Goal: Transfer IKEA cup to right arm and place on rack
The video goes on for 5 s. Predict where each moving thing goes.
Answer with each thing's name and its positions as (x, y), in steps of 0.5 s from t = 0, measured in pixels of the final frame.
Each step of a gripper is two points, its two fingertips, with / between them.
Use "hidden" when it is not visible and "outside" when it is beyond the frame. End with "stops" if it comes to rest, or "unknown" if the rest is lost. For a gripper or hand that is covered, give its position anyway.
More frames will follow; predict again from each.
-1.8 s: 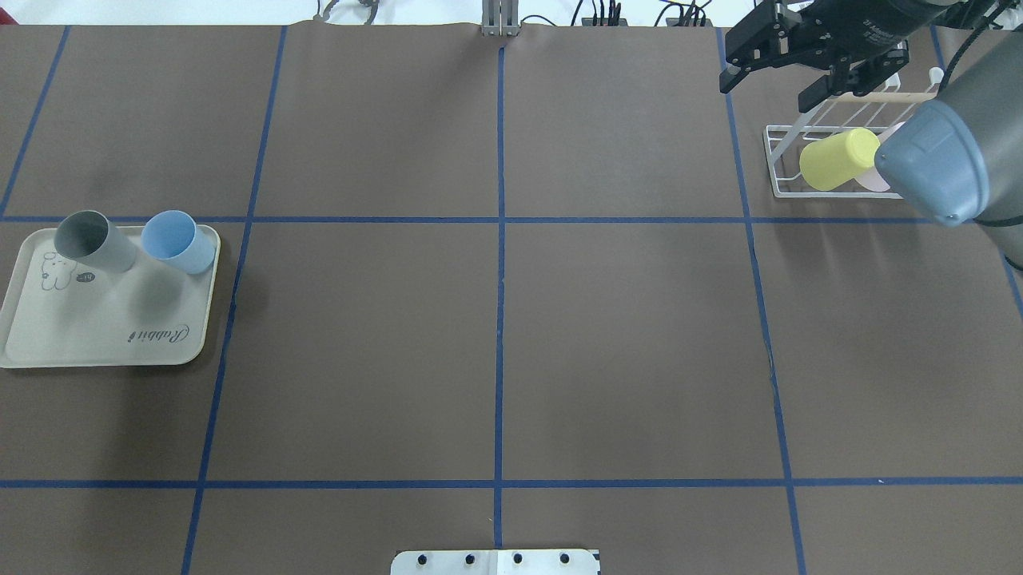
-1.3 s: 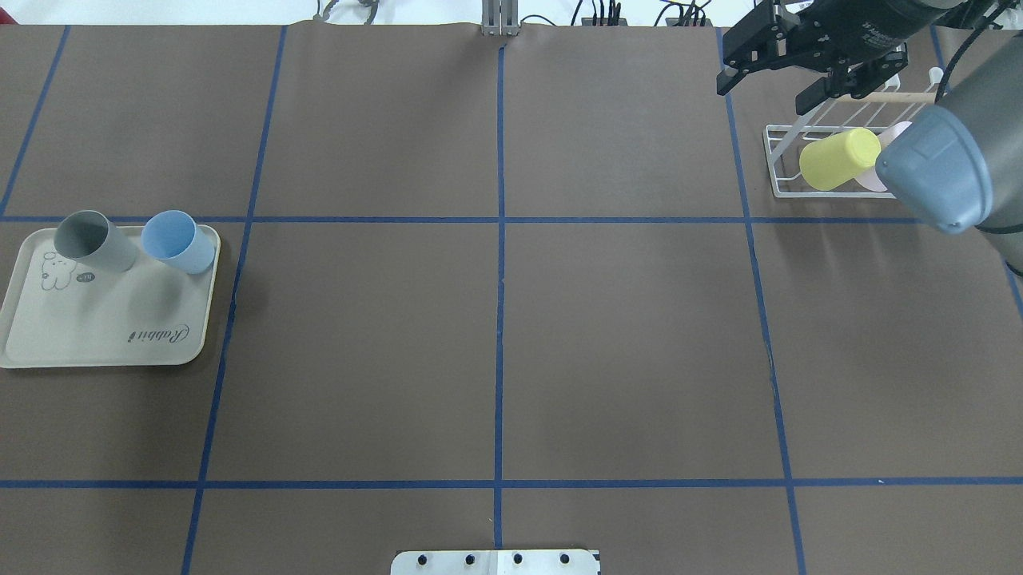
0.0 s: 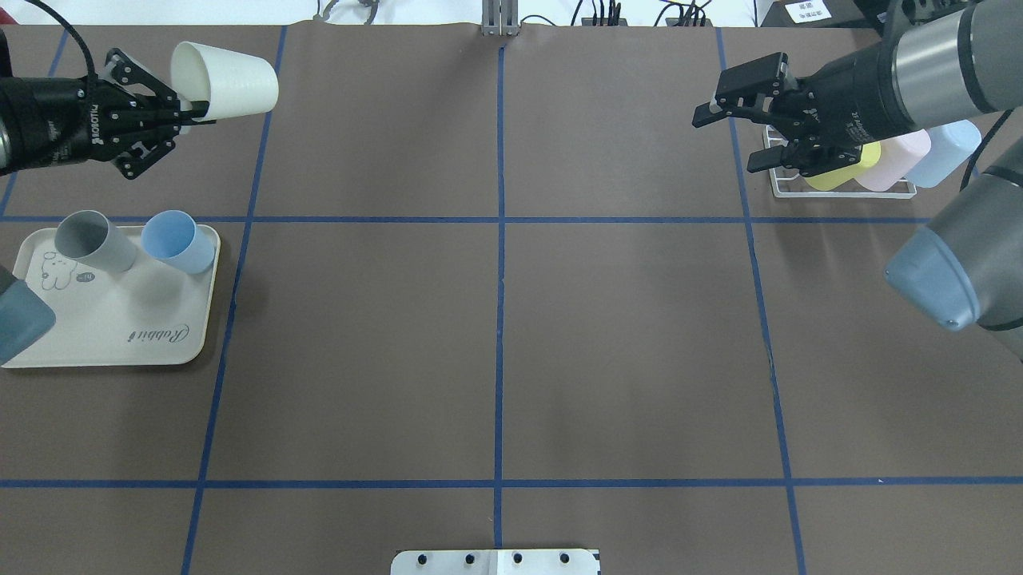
white cup: (224, 81) (260, 145) (296, 209) (319, 269) (335, 302) (359, 321) (397, 320) (419, 332) (437, 348) (455, 364) (461, 369)
robot's left gripper: (214, 113)/(215, 111) (287, 161)/(286, 159) (303, 232)/(302, 230) (322, 294)/(321, 292) (335, 326)/(334, 325) (371, 347)/(369, 345) (400, 345)/(399, 344) (422, 355)/(421, 353) (436, 377)/(435, 376) (451, 388)/(451, 386) (458, 392)/(458, 391)
robot's right gripper: (697, 120)/(747, 160) (684, 133)/(716, 184) (661, 189)/(680, 232) (608, 256)/(612, 296) (543, 283)/(545, 325) (513, 298)/(514, 341) (506, 306)/(507, 347) (499, 314)/(504, 352) (497, 318)/(502, 354) stops

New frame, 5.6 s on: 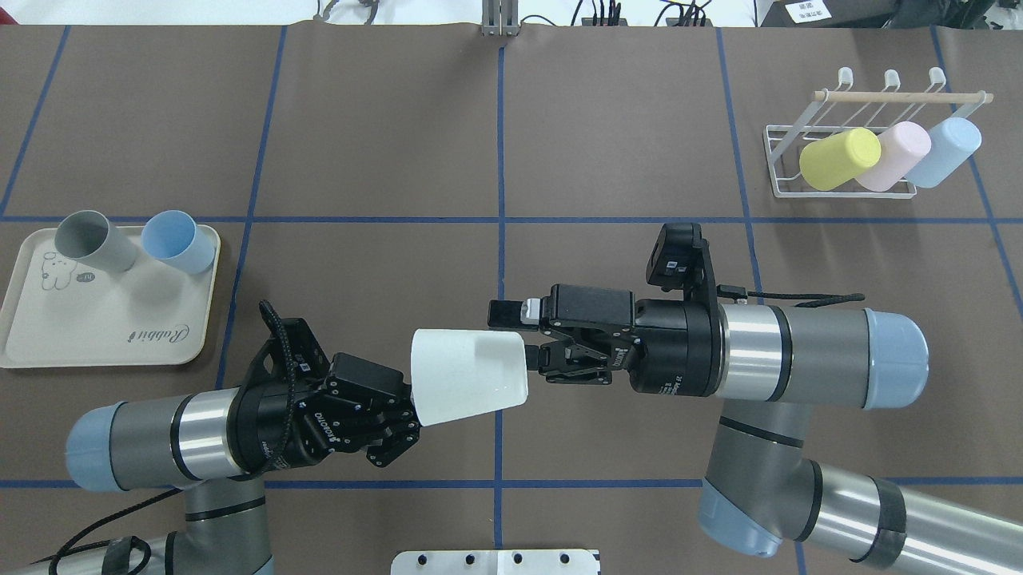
white cup: (468, 375) (469, 375) (470, 375) (470, 375) (470, 375) (470, 375) (487, 369) (510, 349) (548, 287) (588, 217) (670, 115)
robot's left gripper: (464, 399)/(464, 398) (467, 399)/(466, 397) (467, 398)/(467, 396) (467, 398)/(466, 396) (471, 411)/(459, 378) (464, 424)/(439, 363) (460, 423)/(436, 363) (449, 392)/(422, 332) (430, 302)/(410, 247) (427, 243)/(430, 189) (390, 189)/(419, 141)
robot's right gripper: (486, 316)/(493, 354) (485, 324)/(492, 359) (482, 327)/(488, 358) (481, 329)/(487, 356) (481, 332)/(488, 354) (482, 332)/(488, 353) (497, 330)/(501, 351) (519, 314)/(522, 335) (559, 249)/(565, 270) (590, 169)/(606, 191) (664, 74)/(689, 98)

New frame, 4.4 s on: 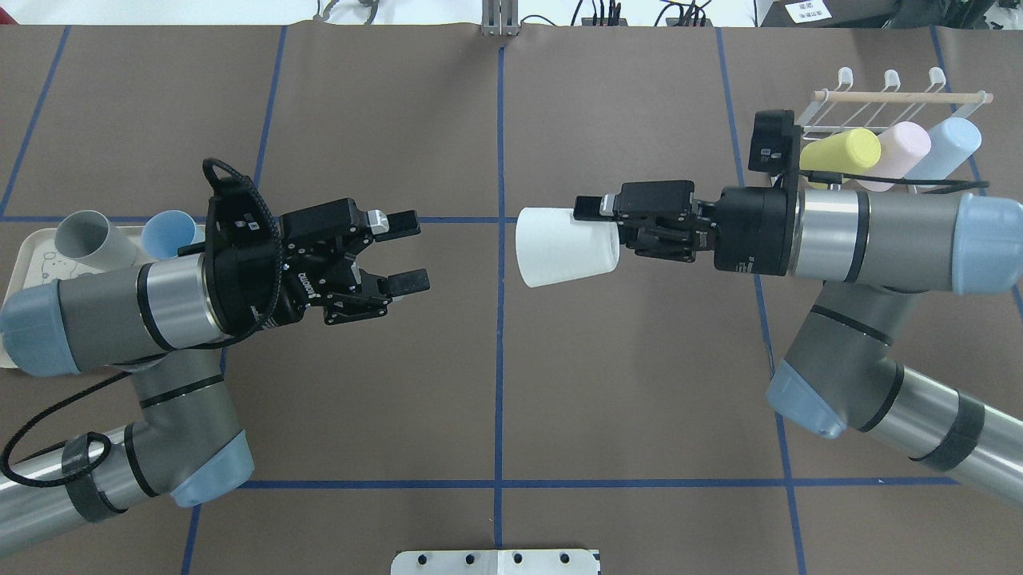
white cup: (566, 246) (647, 138) (728, 74) (815, 46) (904, 42) (960, 49) (995, 14) (989, 11) (977, 21) (966, 32) (955, 43)
robot's left gripper: (430, 261)/(425, 208) (406, 206)/(429, 157) (336, 149)/(378, 109) (244, 103)/(298, 74) (130, 53)/(196, 38) (22, 67)/(100, 77) outside/(70, 119) outside/(67, 129) stops
robot's right gripper: (579, 194)/(593, 216) (640, 95)/(663, 119) (722, 29)/(750, 53) outside/(840, 14) (898, 19)/(942, 16) (955, 32)/(998, 22) outside outside outside (938, 13)/(974, 4) (931, 24)/(966, 15)

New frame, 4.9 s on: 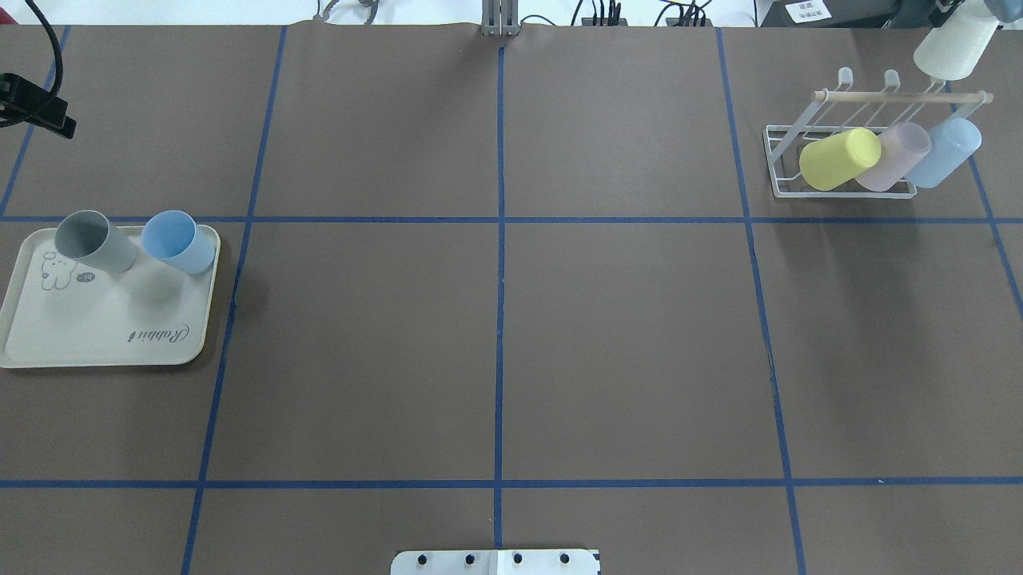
white cup: (956, 42) (953, 51) (949, 61) (948, 68) (946, 76) (934, 86) (923, 97) stops
robot's left gripper: outside/(68, 130) outside/(68, 130) outside/(68, 130) outside/(68, 129) outside/(68, 127) outside/(69, 127) outside/(69, 127) outside/(70, 127) outside/(65, 129) outside/(30, 133) outside/(11, 137)
robot's right gripper: (931, 22)/(967, 13) (927, 31)/(962, 22) (924, 43)/(959, 33) (922, 52)/(956, 43) (921, 61)/(956, 52) (918, 67)/(952, 58) (917, 66)/(955, 56) (922, 44)/(971, 32) outside outside outside

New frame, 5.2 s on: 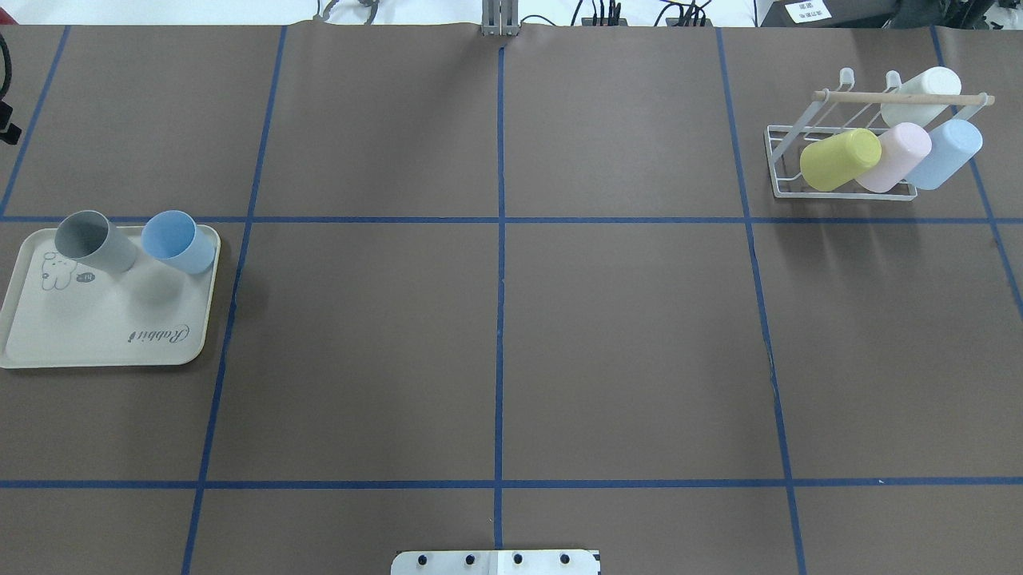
grey cup: (96, 241) (96, 241) (96, 241) (96, 241) (96, 241) (94, 239) (85, 223) (63, 184) (42, 144) (76, 103) (160, 70)
robot's left gripper: outside/(24, 137) outside/(57, 159) (15, 203)/(76, 202) (21, 217)/(82, 216) (25, 225)/(85, 225) (41, 230)/(82, 230) (65, 231)/(67, 231) (43, 228)/(44, 228) outside (36, 108)/(38, 107) (145, 89)/(146, 88)
robot's right gripper: outside (893, 14)/(967, 29) (881, 33)/(955, 47) (877, 35)/(951, 48) (874, 38)/(948, 51) (873, 41)/(946, 54) (870, 47)/(943, 60) (868, 47)/(941, 59) (861, 49)/(935, 59) (831, 48)/(903, 63) (817, 55)/(877, 84)

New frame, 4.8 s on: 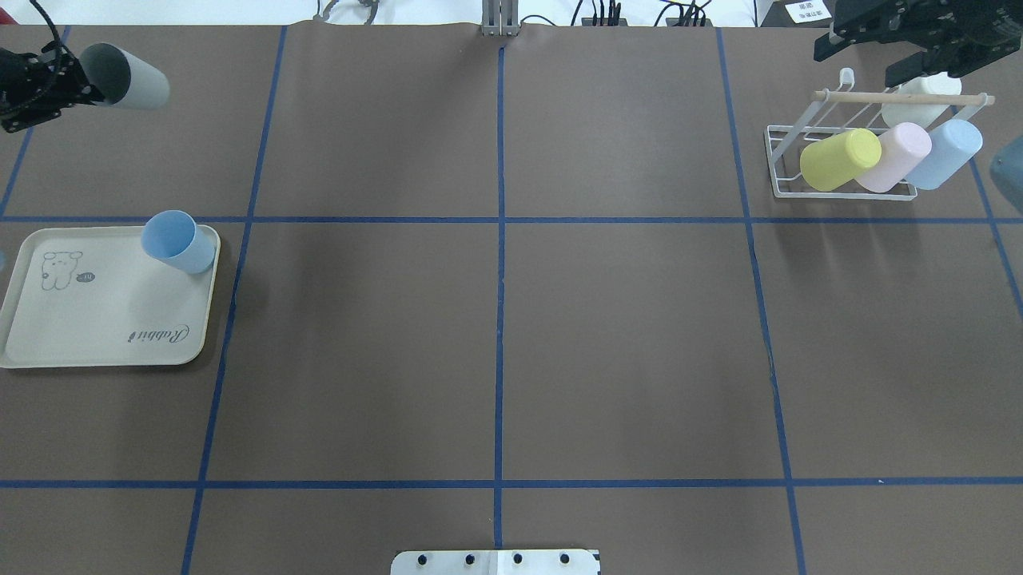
grey cup: (121, 78) (212, 58) (266, 62) (296, 150) (341, 216) (362, 245) (381, 275) (408, 304) (421, 321) (439, 331) (452, 332)
robot's left gripper: (95, 95)/(96, 94) (199, 85)/(199, 84) (252, 95)/(252, 93) (288, 179)/(287, 177) (333, 250)/(332, 248) (358, 282)/(357, 280) (372, 306)/(371, 304) (399, 335)/(398, 333) (409, 350)/(408, 348) (427, 360)/(427, 359) (443, 363)/(443, 361)
robot's right gripper: (818, 53)/(884, 75) (812, 43)/(860, 84) (784, 41)/(813, 96) (723, 83)/(734, 148) (610, 209)/(613, 269) (539, 273)/(540, 331) (527, 290)/(526, 343) (521, 298)/(523, 346) (517, 302)/(520, 350) (514, 305)/(517, 353) (501, 306)/(506, 354)

